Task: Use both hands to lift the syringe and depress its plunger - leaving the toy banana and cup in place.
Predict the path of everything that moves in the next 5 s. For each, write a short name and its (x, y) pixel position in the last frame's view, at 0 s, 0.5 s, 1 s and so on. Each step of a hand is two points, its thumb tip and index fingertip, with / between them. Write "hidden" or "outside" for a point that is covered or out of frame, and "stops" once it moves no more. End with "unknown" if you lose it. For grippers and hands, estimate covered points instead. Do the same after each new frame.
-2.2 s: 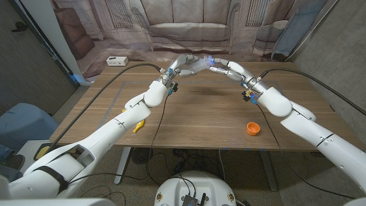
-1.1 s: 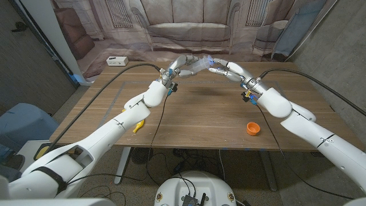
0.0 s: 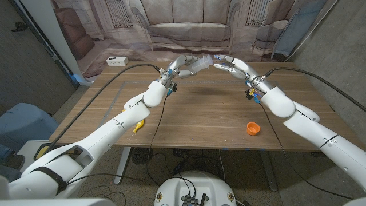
clear plastic syringe: (197, 66) (197, 66) (196, 66) (195, 67) (194, 67) (193, 68) (191, 68) (190, 71) (191, 75) (191, 78) (192, 82)
left robot hand: (196, 73)/(199, 59) (196, 74)/(198, 59) (195, 74)/(198, 59) (194, 75)/(196, 60) (192, 74)/(195, 60) (191, 75)/(194, 60) (190, 76)/(193, 62) (189, 78)/(193, 65) (189, 81)/(194, 68) (190, 84)/(195, 71) (191, 87)/(196, 75)
right robot hand: (214, 65)/(214, 56) (216, 62)/(217, 54) (220, 60)/(221, 52) (228, 60)/(228, 50) (233, 60)/(234, 49) (236, 61)/(239, 50) (238, 62)/(241, 51) stops

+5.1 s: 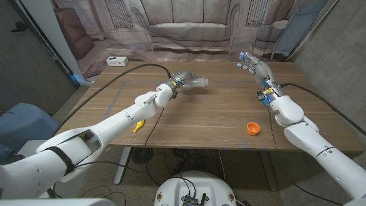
clear plastic syringe: (192, 83) (192, 85) (192, 88) (192, 89) (192, 90) (193, 91) stops
left robot hand: (191, 88)/(197, 76) (191, 91)/(197, 79) (191, 93)/(197, 81) (192, 94)/(197, 83) (192, 95)/(197, 84) (193, 95)/(197, 84) (193, 95)/(198, 85) (194, 91)/(196, 81) (195, 88)/(195, 78) (196, 84)/(193, 75) (195, 76)/(191, 70)

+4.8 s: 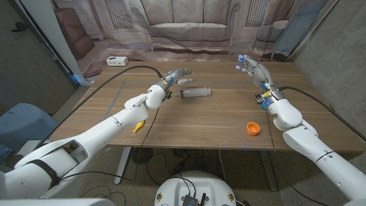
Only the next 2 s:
left robot hand: (196, 80)/(193, 72) (195, 70)/(188, 67) (190, 62)/(184, 62) (180, 58)/(174, 60) (168, 57)/(169, 62)
right robot hand: (236, 67)/(239, 56) (238, 68)/(241, 57) (241, 69)/(244, 58) (240, 72)/(246, 60) (239, 73)/(245, 63)

